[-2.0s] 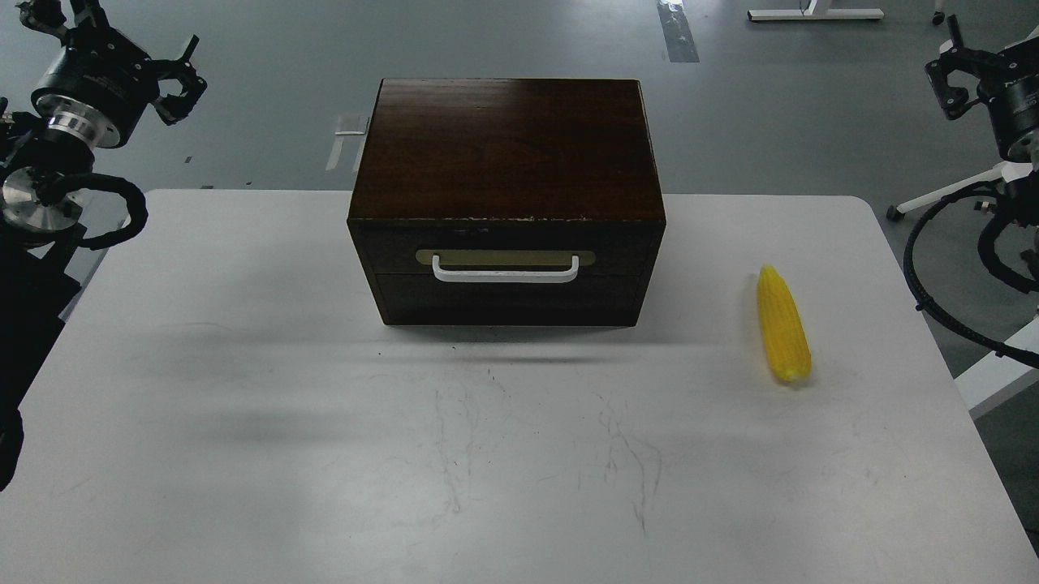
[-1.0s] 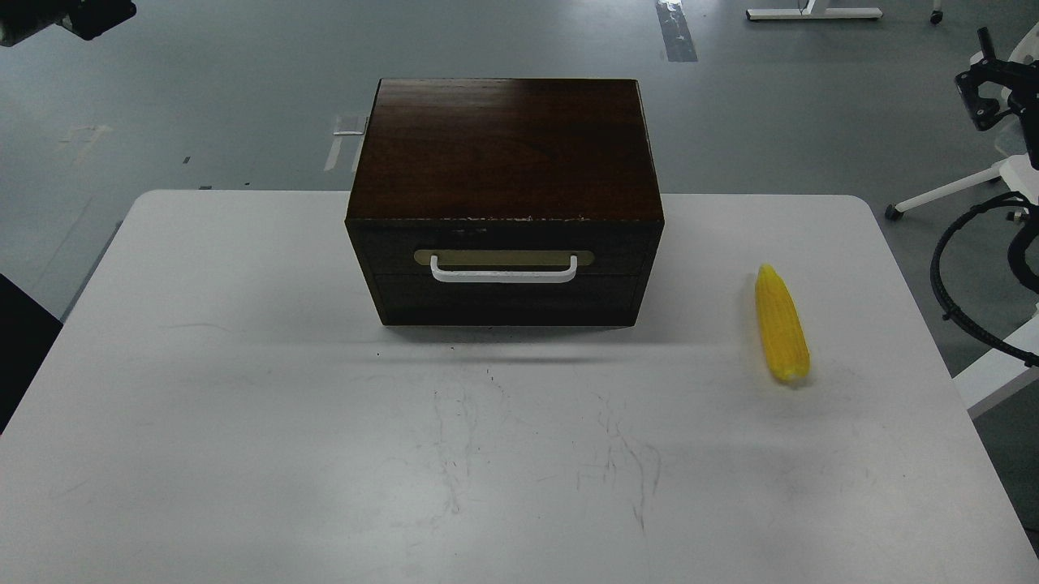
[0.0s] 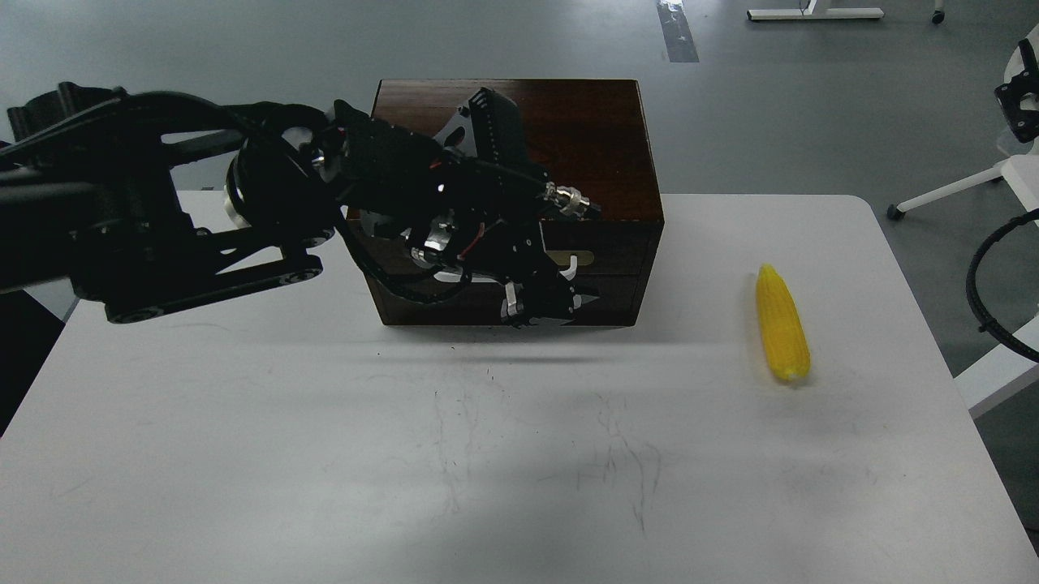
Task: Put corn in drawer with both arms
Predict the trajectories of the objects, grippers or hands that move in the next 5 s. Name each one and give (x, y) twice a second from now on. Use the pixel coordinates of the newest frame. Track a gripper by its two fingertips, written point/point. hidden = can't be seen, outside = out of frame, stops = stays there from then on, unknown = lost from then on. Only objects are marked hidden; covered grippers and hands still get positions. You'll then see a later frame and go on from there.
wooden drawer with white handle: (505, 250) (505, 250) (505, 250) (505, 250) (508, 264) (511, 280) (507, 302) stops
robot's left gripper: (586, 292)/(571, 218) (538, 332)/(532, 265) (502, 316)/(495, 252) (494, 334)/(490, 277) (503, 366)/(504, 316) (515, 399)/(521, 346) (525, 430)/(536, 361) (580, 383)/(572, 297) outside/(487, 14) outside outside
robot's right gripper: outside/(1034, 40) outside outside outside outside outside outside outside outside/(991, 74) (851, 132)/(880, 182) (791, 273)/(839, 293)

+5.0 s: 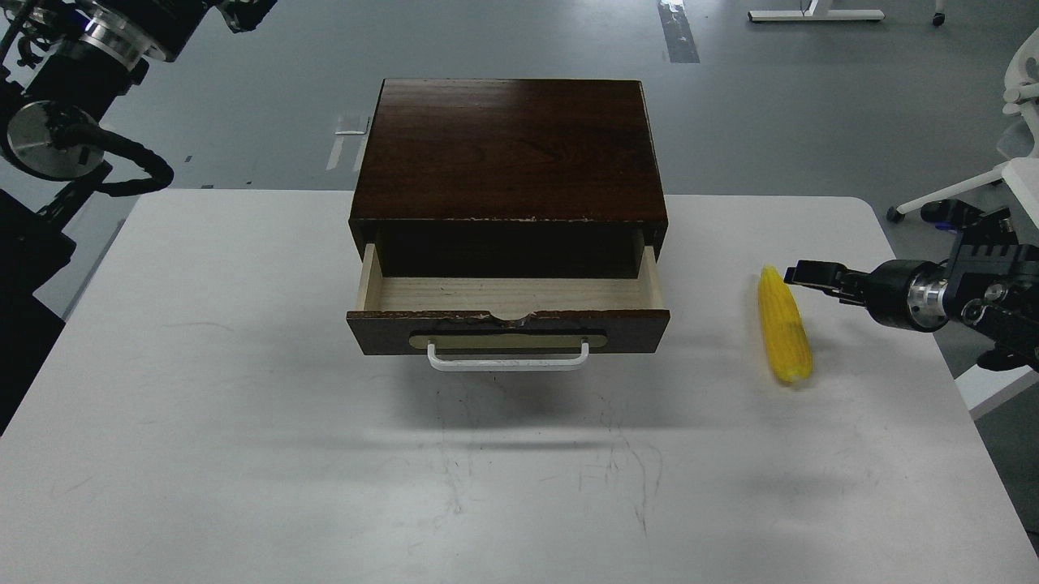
yellow corn cob: (782, 326) (768, 332) (770, 333) (777, 303) (779, 191) (706, 120) (582, 198) (536, 256) (531, 275) (529, 282) (512, 281)
robot's right gripper: (791, 274)/(838, 294) (739, 297)/(773, 306) (753, 301)/(754, 301) (745, 294)/(745, 294) (794, 159)/(794, 159) (626, 93)/(626, 93) (543, 187)/(543, 187) (493, 244)/(493, 244) (495, 265)/(495, 265) (490, 275)/(501, 257) (448, 243)/(488, 189)

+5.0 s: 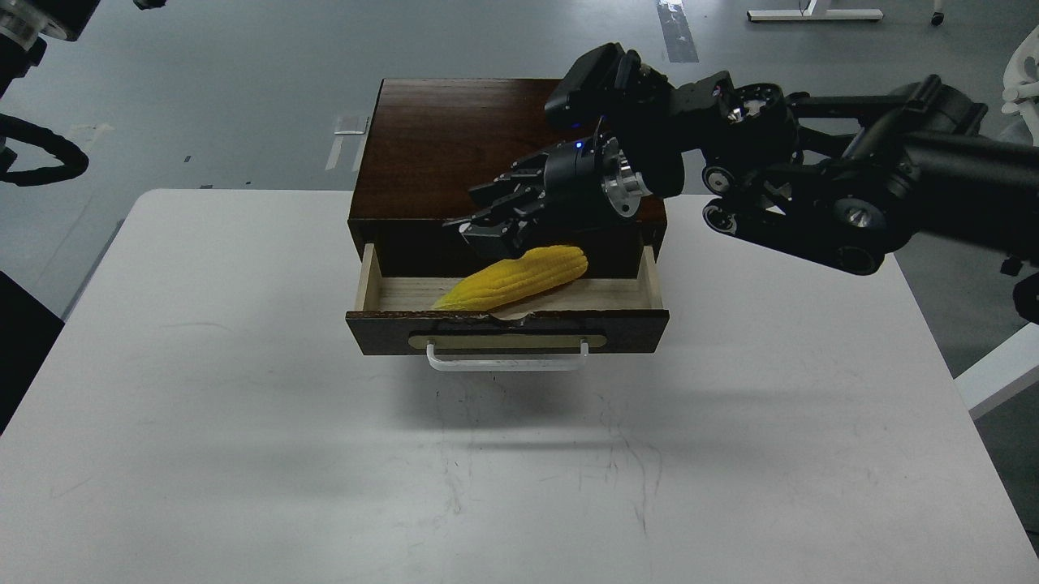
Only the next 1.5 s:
robot's right gripper: (444, 238)/(485, 184) outside outside outside

